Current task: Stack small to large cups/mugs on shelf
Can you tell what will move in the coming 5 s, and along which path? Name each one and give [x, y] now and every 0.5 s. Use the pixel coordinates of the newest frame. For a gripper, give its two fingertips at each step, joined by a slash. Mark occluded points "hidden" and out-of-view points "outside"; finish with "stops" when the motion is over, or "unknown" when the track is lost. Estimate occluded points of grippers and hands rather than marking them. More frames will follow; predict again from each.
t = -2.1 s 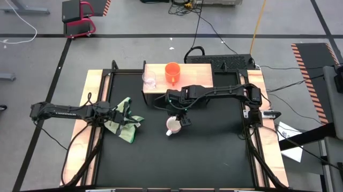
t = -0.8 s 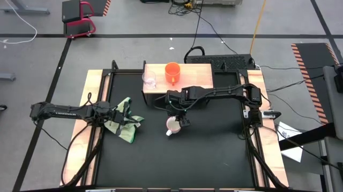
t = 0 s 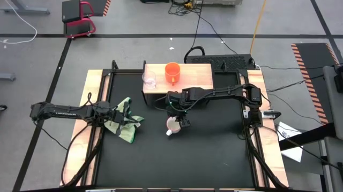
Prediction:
white patterned mug: [173, 125] [176, 126] [177, 126] [177, 125] [179, 125] [180, 125] [181, 124] [187, 126] [192, 127] [193, 127] [193, 124]
right gripper: [175, 122]/[172, 114] [174, 120]/[173, 117] [174, 119]/[174, 118] [175, 119]/[174, 117] [176, 118]/[176, 117] [177, 118]/[176, 117] [178, 117]/[178, 115] [184, 119]/[183, 117] [190, 120]/[189, 118] [191, 120]/[191, 118] [192, 117]/[191, 115]

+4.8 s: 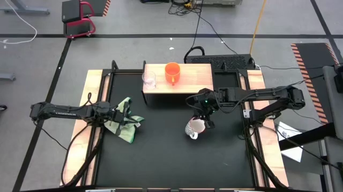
white patterned mug: [195, 127] [192, 119] [191, 108] [192, 98] [194, 90] [196, 83] [198, 80] [200, 76] [202, 73] [200, 74] [199, 74]
right gripper: [192, 120]/[192, 118] [191, 111]/[191, 110] [191, 101]/[191, 99] [192, 91]/[192, 89] [194, 83]/[194, 81] [197, 75]/[197, 74] [198, 72]/[199, 70] [200, 69]/[201, 67] [201, 66]/[202, 65] [199, 67]/[200, 66] [198, 67]/[198, 65]

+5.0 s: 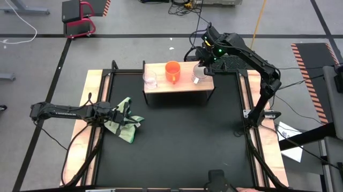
right gripper: [198, 67]/[198, 65] [199, 65]/[198, 61] [203, 66]/[199, 58] [205, 72]/[197, 63] [206, 84]/[197, 77] [211, 92]/[206, 87] [216, 99]/[215, 98] [214, 105]/[214, 104] [212, 107]/[212, 106] [211, 107]/[211, 106] [211, 114]/[211, 113]

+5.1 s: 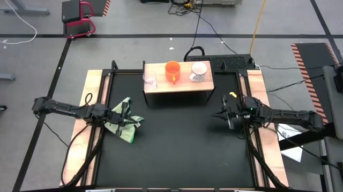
left gripper: [138, 123]/[138, 122] [137, 124]/[137, 123] [139, 117]/[139, 116] [139, 115]/[139, 114] [139, 118]/[139, 117] [138, 121]/[138, 120] stops
right gripper: [211, 116]/[211, 115] [213, 123]/[213, 122] [212, 114]/[212, 113] [212, 112]/[212, 111] [214, 116]/[214, 115] [215, 122]/[215, 121] [214, 124]/[214, 123] stops

